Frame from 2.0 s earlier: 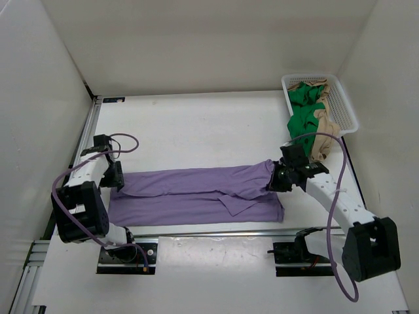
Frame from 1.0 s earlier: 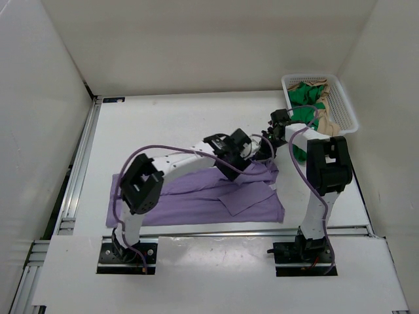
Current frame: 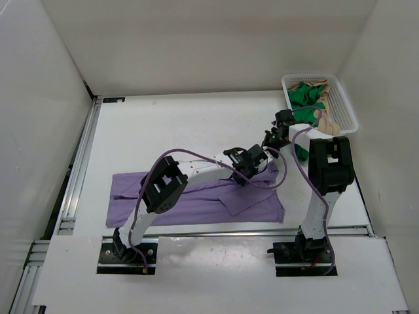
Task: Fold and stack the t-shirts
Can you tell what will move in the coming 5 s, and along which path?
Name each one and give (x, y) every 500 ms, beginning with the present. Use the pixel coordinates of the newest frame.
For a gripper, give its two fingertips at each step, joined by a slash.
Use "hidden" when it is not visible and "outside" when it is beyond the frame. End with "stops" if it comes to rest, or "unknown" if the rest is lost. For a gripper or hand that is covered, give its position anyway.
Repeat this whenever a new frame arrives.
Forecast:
robot's left gripper: (240, 179)/(240, 179) (238, 179)/(238, 179) (230, 188)/(230, 188) (229, 185)/(229, 185) (225, 174)/(225, 174) (216, 169)/(224, 174) (210, 171)/(221, 178) (212, 177)/(222, 183) (216, 184)/(218, 185) (214, 184)/(219, 187) (207, 174)/(218, 182)
robot's right gripper: (256, 159)/(256, 159) (257, 160)/(257, 160) (262, 183)/(262, 183) (263, 188)/(263, 188) (260, 174)/(260, 174) (262, 163)/(266, 165) (263, 176)/(270, 179) (262, 184)/(262, 184) (267, 179)/(267, 179) (268, 182)/(272, 184) (268, 180)/(279, 185)

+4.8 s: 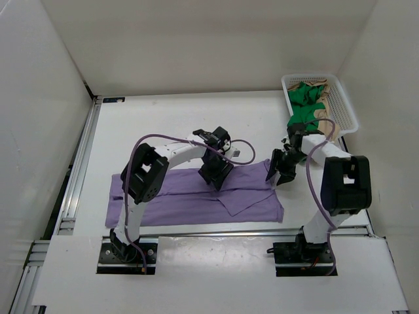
purple t-shirt: (196, 196) (196, 196) (195, 195) (187, 178) (184, 172) (184, 172) (182, 162) (183, 160) stops
robot's left gripper: (210, 184)/(219, 190) (161, 157)/(175, 161) (103, 185)/(119, 182) (99, 190)/(119, 185) (93, 192)/(112, 182) (86, 189)/(105, 179) (87, 190)/(107, 179) (89, 181)/(110, 172) (74, 180)/(97, 169) (72, 191)/(98, 179) (77, 190)/(103, 178)
robot's right gripper: (267, 180)/(276, 184) (263, 165)/(273, 170) (256, 163)/(265, 167) (231, 113)/(237, 119) (250, 108)/(258, 114) (255, 144)/(262, 151) (240, 117)/(240, 118) (242, 104)/(254, 118) (215, 180)/(234, 188) (182, 204)/(194, 210) (167, 214)/(174, 219)

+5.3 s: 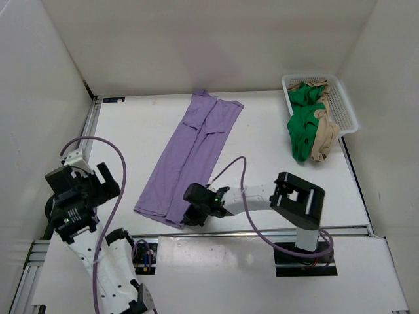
purple t-shirt: (189, 162) (200, 167) (202, 167) (202, 167) (202, 167) (202, 167) (202, 167) (204, 165) (206, 149) (206, 143) (206, 141)
robot's left gripper: (93, 194)/(116, 184) (106, 172)/(126, 164) (153, 196)/(169, 198) (168, 170)/(181, 175) (160, 216)/(174, 219) (159, 229)/(171, 232) (164, 227)/(169, 229) (172, 212)/(172, 212) (180, 162)/(180, 162) (178, 151)/(178, 151) (180, 143)/(182, 143)
robot's right gripper: (182, 222)/(182, 222) (212, 230)/(221, 233) (202, 216)/(223, 221) (215, 226)/(235, 232) (211, 226)/(231, 231) (212, 227)/(225, 232) (210, 231)/(217, 233) (215, 227)/(215, 227) (226, 169)/(226, 169) (226, 153)/(226, 153) (228, 142)/(236, 146)

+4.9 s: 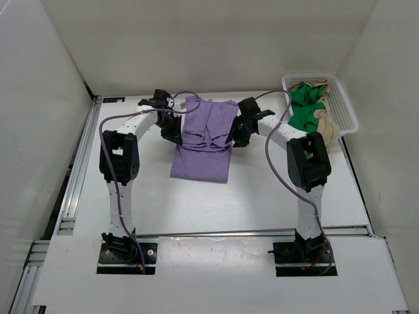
robot's left gripper: (181, 144)/(181, 144) (169, 127)/(177, 127) (166, 155)/(174, 155) (174, 166)/(182, 166) (175, 166)/(183, 166) (175, 166)/(183, 166) (174, 166)/(182, 166) (172, 168)/(180, 168) (164, 170)/(174, 170) (168, 173)/(177, 173) (175, 174)/(175, 174)
robot's right gripper: (227, 143)/(233, 146) (223, 139)/(223, 139) (201, 157)/(201, 157) (204, 145)/(204, 145) (216, 123)/(216, 123) (200, 147)/(200, 147) (197, 143)/(197, 143) (212, 128)/(213, 128) (219, 160)/(231, 165) (218, 178)/(225, 183) (222, 182)/(222, 182)

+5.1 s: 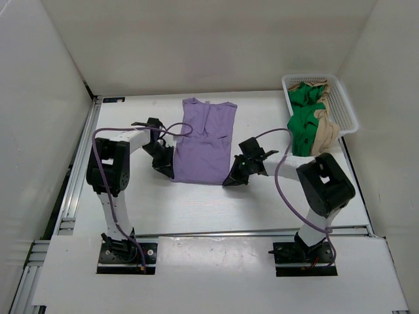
purple t-shirt: (204, 143) (202, 156) (201, 167) (201, 173) (201, 170) stops
robot's left gripper: (173, 177)/(173, 177) (160, 195)/(160, 195) (161, 186)/(161, 186) (172, 156)/(172, 156) (176, 151)/(176, 151) (161, 134)/(170, 135) (179, 153)/(184, 154) (164, 133)/(182, 136) (124, 126)/(148, 129) (116, 143)/(140, 144) (150, 158)/(167, 158)
robot's right gripper: (224, 183)/(224, 183) (222, 208)/(222, 208) (227, 204)/(227, 204) (233, 166)/(233, 166) (231, 154)/(231, 154) (232, 140)/(233, 140) (224, 155)/(224, 155) (227, 140)/(238, 143) (239, 142)/(256, 145) (228, 136)/(244, 138) (236, 148)/(252, 150)

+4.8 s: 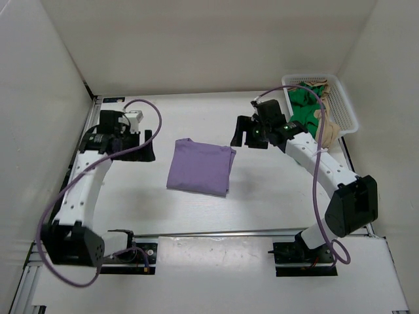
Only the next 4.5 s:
purple t-shirt: (201, 167) (201, 167) (203, 168) (195, 159) (154, 124) (143, 119) (133, 113) (123, 108) stops
robot's left gripper: (134, 157)/(154, 158) (167, 162)/(182, 163) (178, 168)/(184, 169) (177, 156)/(177, 156) (132, 125)/(132, 125) (110, 115)/(110, 115) (88, 113)/(103, 109) (90, 111)/(109, 106) (93, 100)/(116, 96) (97, 125)/(119, 122)
robot's right gripper: (231, 144)/(248, 145) (238, 149)/(255, 152) (243, 151)/(260, 155) (252, 148)/(270, 153) (253, 141)/(271, 146) (251, 137)/(269, 140) (251, 136)/(269, 139) (270, 103)/(289, 110) (297, 112)/(313, 120) (308, 119)/(308, 119)

